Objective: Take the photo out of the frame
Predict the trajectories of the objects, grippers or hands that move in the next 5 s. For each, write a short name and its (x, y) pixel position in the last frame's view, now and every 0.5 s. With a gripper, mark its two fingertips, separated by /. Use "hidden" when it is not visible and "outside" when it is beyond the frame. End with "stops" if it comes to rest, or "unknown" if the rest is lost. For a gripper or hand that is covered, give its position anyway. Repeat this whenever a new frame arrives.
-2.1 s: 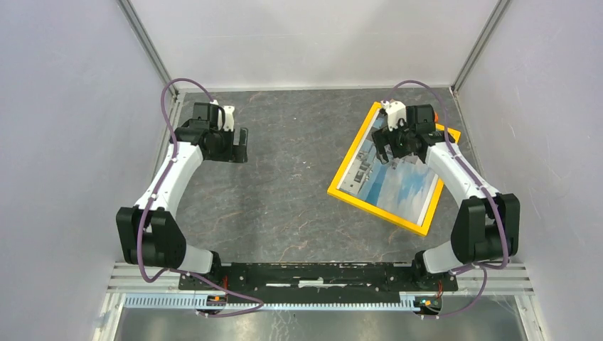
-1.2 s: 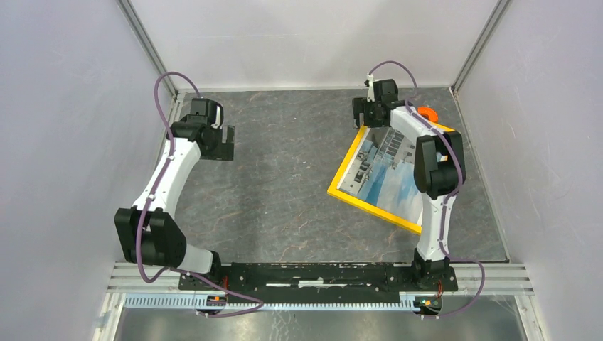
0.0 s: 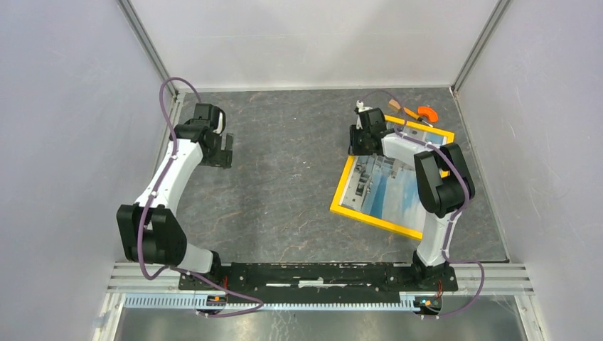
yellow picture frame: (394, 172) (376, 177) (346, 172) (343, 170) (348, 168) (353, 167) (352, 167) (341, 169) (319, 164) stops
robot's left gripper: (195, 165)/(223, 166) (197, 172)/(225, 174) (194, 180)/(220, 176) (201, 169)/(225, 165) (234, 143)/(255, 146) (273, 126)/(292, 133) (288, 134)/(305, 143) (270, 163)/(281, 170) (255, 190)/(267, 196) (248, 177)/(265, 180) (253, 180)/(269, 185)
robot's right gripper: (349, 153)/(356, 152) (328, 167)/(334, 166) (298, 179)/(302, 175) (296, 187)/(297, 182) (317, 190)/(319, 172) (390, 184)/(408, 173) (403, 207)/(422, 203) (394, 187)/(412, 183) (361, 147)/(377, 137) (371, 169)/(387, 160) (366, 193)/(380, 185)

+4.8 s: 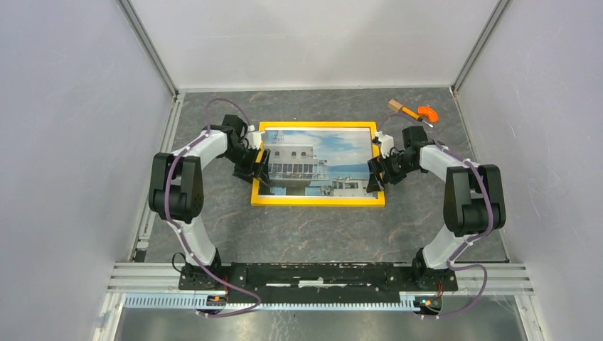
yellow picture frame: (318, 164) (317, 164) (317, 164) (317, 164) (316, 166) (315, 167) (315, 169) (315, 168) (315, 166) (318, 157) (325, 128)
robot's left gripper: (255, 182)/(270, 184) (277, 172)/(288, 191) (312, 183)/(318, 207) (326, 189)/(328, 210) (327, 200)/(327, 206) (327, 202)/(327, 204) (327, 202)/(327, 205) (330, 205)/(330, 208) (327, 206)/(327, 208) (326, 172)/(329, 200) (267, 121)/(288, 141)
robot's right gripper: (367, 190)/(381, 182) (377, 190)/(393, 184) (382, 188)/(399, 184) (380, 190)/(395, 187) (378, 192)/(393, 190) (373, 189)/(385, 190) (366, 190)/(372, 199) (361, 190)/(363, 199) (360, 193)/(360, 198) (360, 185)/(361, 187) (368, 150)/(370, 152)

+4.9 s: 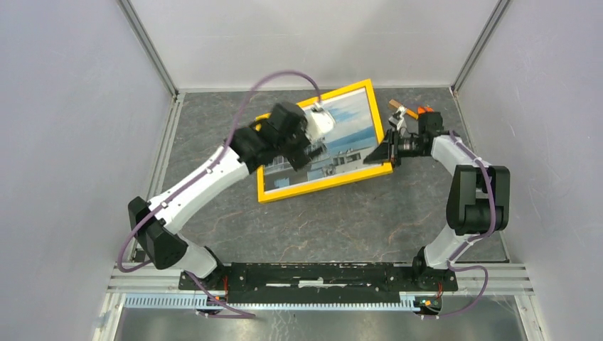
yellow picture frame: (321, 142) (337, 85) (306, 95) (295, 129) (299, 149) (304, 156) (304, 160) (304, 162) (304, 162) (305, 162) (307, 178)
robot's left gripper: (291, 131)/(308, 156) (228, 116)/(256, 126) (202, 111)/(230, 111) (190, 114)/(217, 111) (194, 124)/(220, 120) (207, 144)/(231, 140) (211, 145)/(234, 141) (224, 152)/(244, 148) (244, 153)/(259, 152) (255, 160)/(263, 160) (262, 173)/(265, 173)
robot's right gripper: (365, 160)/(366, 162) (377, 121)/(381, 120) (372, 110)/(377, 105) (335, 153)/(335, 147) (342, 172)/(342, 167) (348, 194)/(347, 175) (344, 214)/(341, 189) (330, 170)/(340, 147) (346, 150)/(359, 143) (344, 151)/(351, 148) (351, 176)/(356, 173)

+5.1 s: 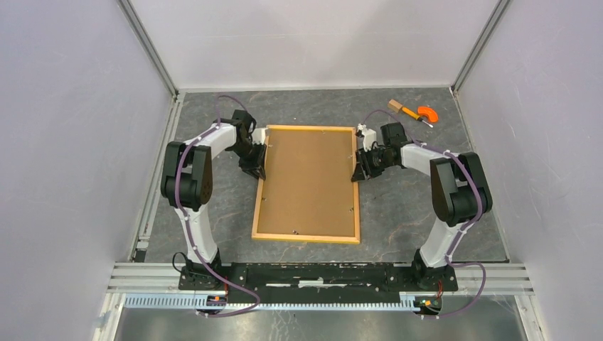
orange-handled screwdriver: (416, 117) hidden (416, 117) (416, 117) (416, 117) (416, 117) (416, 119) (416, 130) (413, 142) (406, 156) (359, 150)
robot's left gripper: (262, 178)/(265, 179) (251, 175)/(266, 176) (246, 155)/(265, 158) (243, 157)/(262, 161) (241, 157)/(261, 161) (240, 158)/(260, 162) (239, 158)/(260, 163) (239, 159)/(259, 164) (238, 158)/(259, 163) (237, 140)/(259, 147) (260, 141)/(276, 144)
robot's right gripper: (353, 180)/(358, 178) (364, 173)/(377, 166) (398, 111)/(414, 100) (398, 111)/(414, 99) (400, 116)/(417, 105) (401, 117)/(415, 107) (401, 118)/(412, 111) (403, 132)/(414, 125) (411, 149)/(419, 140) (413, 161)/(413, 161) (365, 148)/(365, 148)

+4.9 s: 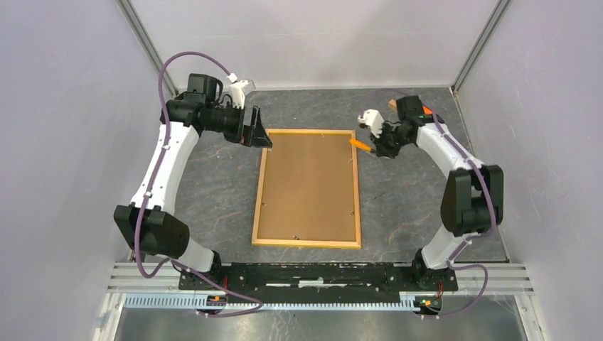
orange-handled screwdriver: (367, 149) (328, 154) (307, 157) (303, 156) (301, 154) hidden hidden hidden hidden hidden hidden
robot's left gripper: (254, 140)/(272, 145) (284, 154)/(295, 153) (296, 161)/(303, 159) (301, 157)/(305, 154) (301, 155)/(303, 153) (265, 175)/(268, 176) (252, 199)/(256, 201) (252, 203)/(253, 208) (259, 206)/(259, 211) (263, 204)/(263, 209) (262, 202)/(261, 207)
robot's right gripper: (377, 154)/(377, 154) (326, 148)/(326, 148) (309, 159)/(309, 159) (306, 159)/(306, 159) (305, 159)/(305, 158) (328, 212)/(328, 190) (337, 232)/(335, 213) (346, 205)/(354, 190) (351, 196)/(362, 185) (350, 192)/(361, 184) (351, 190)/(360, 184)

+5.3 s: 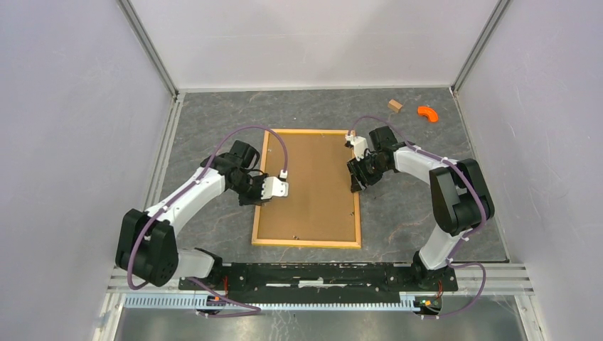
robot's left gripper: (262, 199)/(262, 204) (261, 198)/(260, 203) (262, 197)/(261, 202) (268, 191)/(267, 196) (261, 188)/(262, 193) (255, 187)/(260, 189) (256, 190)/(261, 191) (257, 190)/(262, 191) (258, 192)/(262, 193) (265, 194)/(270, 196) (277, 184)/(281, 186)

